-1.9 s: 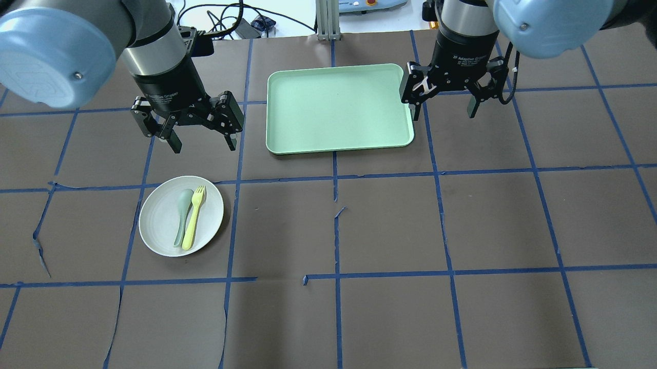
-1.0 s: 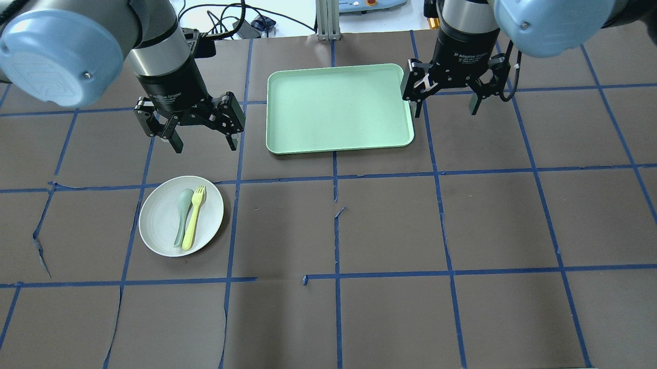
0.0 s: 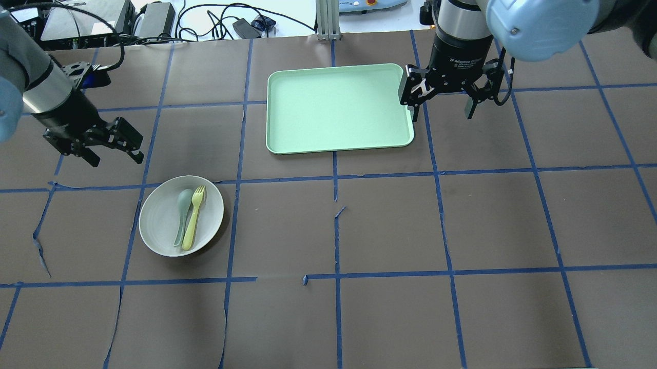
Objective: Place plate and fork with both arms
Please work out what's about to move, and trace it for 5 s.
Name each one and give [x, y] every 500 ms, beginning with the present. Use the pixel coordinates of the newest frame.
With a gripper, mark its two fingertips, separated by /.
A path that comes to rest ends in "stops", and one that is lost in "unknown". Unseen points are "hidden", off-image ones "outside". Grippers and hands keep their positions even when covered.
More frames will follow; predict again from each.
white round plate: [182, 216] [182, 216] [182, 216] [182, 216] [178, 216] [182, 184] [217, 131] [283, 93] [322, 90] [336, 99] [337, 103]
yellow plastic fork: [193, 217] [193, 217] [193, 217] [193, 217] [189, 219] [194, 187] [229, 135] [292, 95] [330, 93] [343, 102] [343, 106]
pale green spoon: [183, 214] [183, 214] [183, 214] [183, 214] [180, 215] [184, 184] [217, 136] [282, 99] [320, 96] [334, 105] [334, 108]
robot's left gripper: [99, 165]/[140, 162] [98, 206]/[130, 202] [120, 227]/[144, 223] [132, 230]/[152, 227] [143, 223]/[146, 223] [143, 192]/[145, 191] [177, 146]/[179, 146] [251, 106]/[252, 105] [295, 108]/[296, 106] [304, 116]/[305, 115] [300, 117]/[310, 110]
robot's right gripper: [416, 119]/[465, 116] [415, 126]/[463, 123] [415, 132]/[462, 129] [415, 138]/[463, 136] [417, 136]/[464, 134] [418, 135]/[465, 132] [419, 138]/[465, 135] [418, 144]/[464, 141] [418, 144]/[464, 141] [417, 143]/[464, 141] [416, 135]/[462, 131]

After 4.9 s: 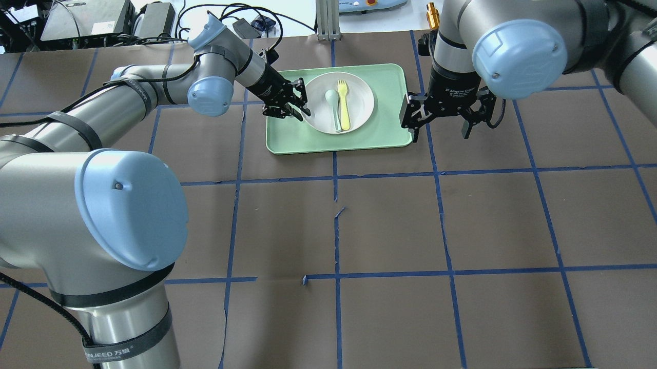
yellow plastic fork: [343, 106] [343, 106] [343, 106] [343, 106] [343, 106] [343, 106] [343, 105] [345, 105] [346, 105] [344, 105] [357, 99]
robot's left gripper: [303, 117]/[307, 115] [277, 108]/[302, 94] [222, 109]/[259, 105] [194, 122]/[234, 123] [195, 134]/[235, 134] [196, 140]/[236, 141] [195, 140]/[235, 141] [188, 139]/[227, 140] [185, 138]/[225, 139] [182, 137]/[222, 138] [181, 136]/[220, 137]
robot's right gripper: [417, 139]/[463, 136] [407, 113]/[450, 111] [379, 85]/[416, 85] [356, 92]/[376, 92] [353, 100]/[366, 99] [348, 107]/[360, 107] [342, 109]/[356, 108] [341, 110]/[355, 110] [343, 111]/[352, 111] [341, 112]/[352, 111] [344, 107]/[347, 107]

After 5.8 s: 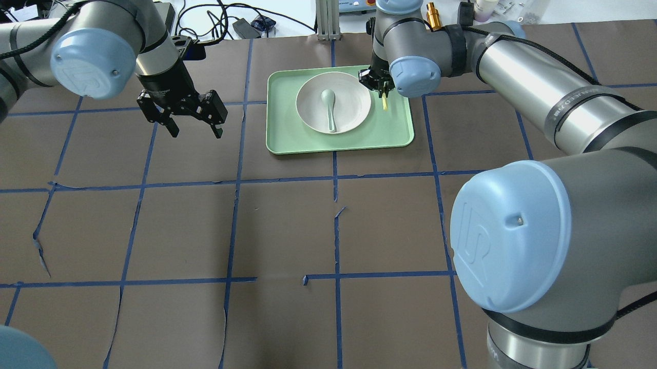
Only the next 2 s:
yellow plastic fork: [383, 87] [389, 106] stops
robot's left gripper: [179, 135]/[219, 136] [179, 136]/[219, 136] [176, 130]/[217, 130] [162, 123]/[206, 125] [159, 123]/[205, 121]
robot's right gripper: [383, 94]/[386, 94] [381, 105]/[397, 103] [378, 95]/[414, 93] [403, 97]/[448, 93] [415, 105]/[465, 100]

